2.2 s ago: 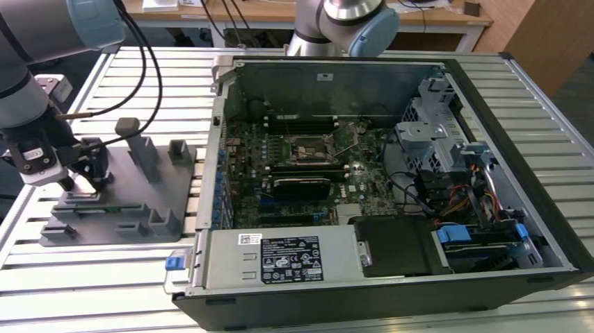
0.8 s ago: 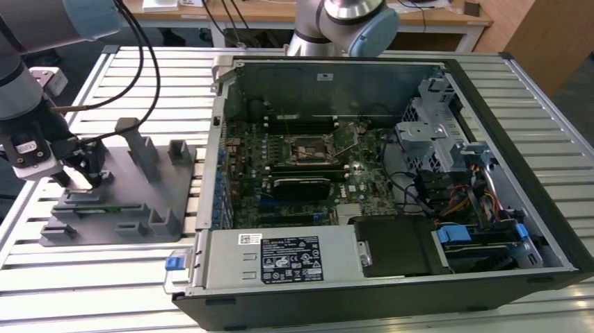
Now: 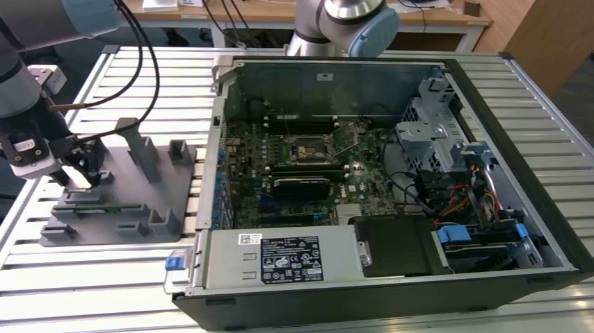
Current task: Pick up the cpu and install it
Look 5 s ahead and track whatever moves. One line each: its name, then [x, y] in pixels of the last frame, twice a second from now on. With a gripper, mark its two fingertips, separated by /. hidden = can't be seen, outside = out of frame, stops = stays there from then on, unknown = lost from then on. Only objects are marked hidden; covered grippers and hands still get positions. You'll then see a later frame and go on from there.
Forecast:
square silver CPU: [77, 179] [76, 179] [74, 177] [74, 177] [74, 177] [74, 176] [73, 175] [72, 174] stops
gripper: [100, 189]/[75, 189] [100, 189]/[74, 189] [98, 186]/[72, 187] [98, 186]/[72, 186] [97, 185]/[71, 186] [97, 185]/[71, 185] [97, 184]/[70, 185] [96, 184]/[69, 184] stops

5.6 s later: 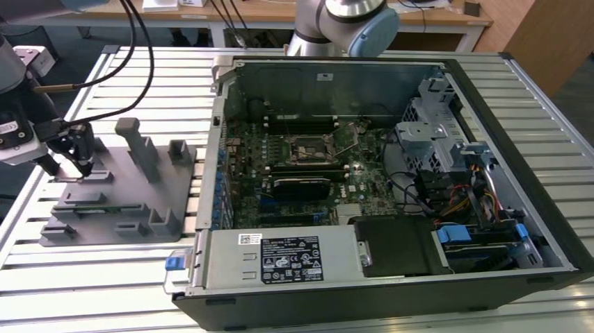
square silver CPU: [68, 169] [66, 168] [65, 167] [64, 166] [63, 165] [62, 164] [61, 162] [60, 161] [59, 159] stops
gripper: [92, 179]/[65, 180] [92, 178]/[65, 178] [91, 177]/[64, 178] [90, 176]/[62, 176] [89, 175]/[61, 175] [88, 173]/[60, 174] [87, 173]/[59, 173] [86, 172]/[59, 172] [85, 170]/[57, 170] stops

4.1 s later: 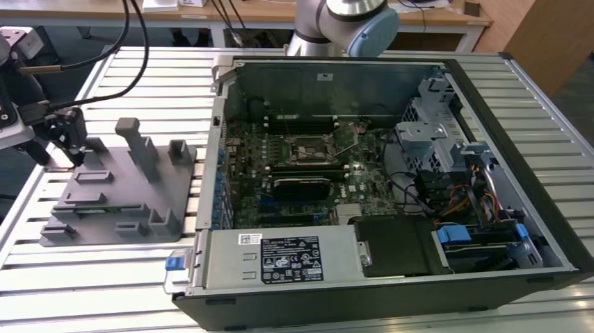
square silver CPU: [58, 159] [57, 158] [56, 156] [55, 154] [53, 153] [51, 151] [48, 147] [44, 143] [40, 138] [36, 134] [32, 129]
gripper: [85, 170]/[57, 170] [84, 169]/[56, 169] [83, 167]/[54, 167] [81, 165]/[53, 166] [80, 164]/[51, 164] [78, 161]/[49, 162] [76, 158]/[46, 158] [73, 154]/[43, 154] [70, 150]/[40, 150] [67, 145]/[36, 145] [64, 141]/[33, 141]

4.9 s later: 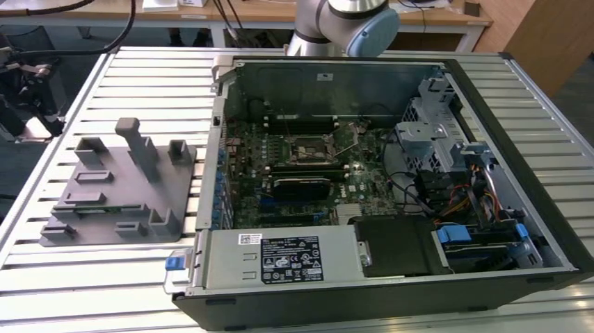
square silver CPU: [33, 130] [29, 123] [24, 116] [19, 109] [14, 103] [9, 96] [5, 90] [0, 83] [1, 83] [6, 82] [13, 82]
gripper: [65, 142]/[34, 142] [61, 137]/[30, 137] [56, 129]/[24, 129] [52, 124]/[19, 124] [48, 117]/[14, 118] [42, 110]/[8, 110] [37, 101]/[1, 102] [34, 99]/outside [35, 98]/outside [40, 98]/[5, 98] [48, 98]/[12, 98]

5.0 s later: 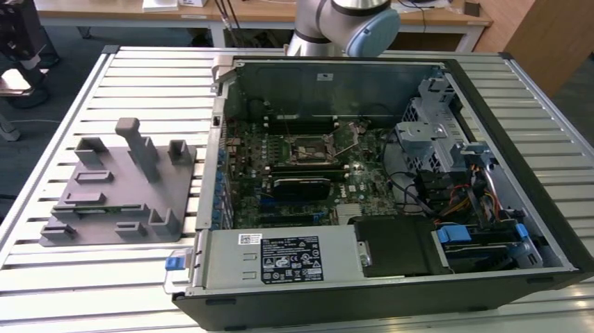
square silver CPU: [13, 82] [21, 82] [30, 82] [38, 82] [47, 82] [55, 82] [67, 82] [82, 82] [98, 82] [113, 82] [129, 81]
gripper: [48, 98]/[12, 98] [56, 98]/[20, 98] [65, 98]/[30, 98] [75, 98]/[39, 98] [83, 98]/[48, 98] [89, 98]/[54, 98] [96, 98]/[61, 98] [106, 98]/[71, 98] [115, 98]/[81, 98] [140, 97]/[106, 97] [155, 97]/[121, 97]

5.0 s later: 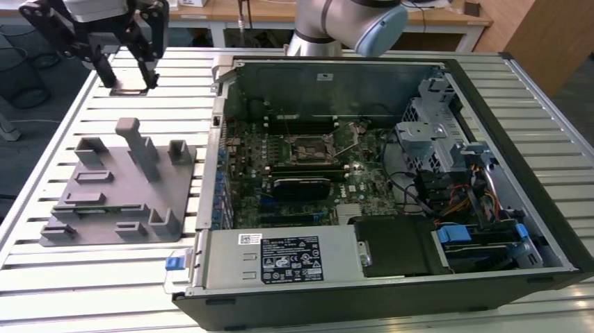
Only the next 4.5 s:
square silver CPU: [129, 81] [146, 81] [163, 81] [181, 81] [199, 81] [217, 81] [234, 81] [246, 82] [260, 83] [273, 83]
gripper: [155, 97]/[121, 97] [170, 97]/[137, 97] [186, 97]/[153, 97] [204, 97]/[170, 97] [221, 97]/[188, 97] [237, 97]/[205, 97] [252, 97]/[219, 97] [265, 97]/[233, 97] [276, 97]/[244, 97] [289, 97]/[257, 97]

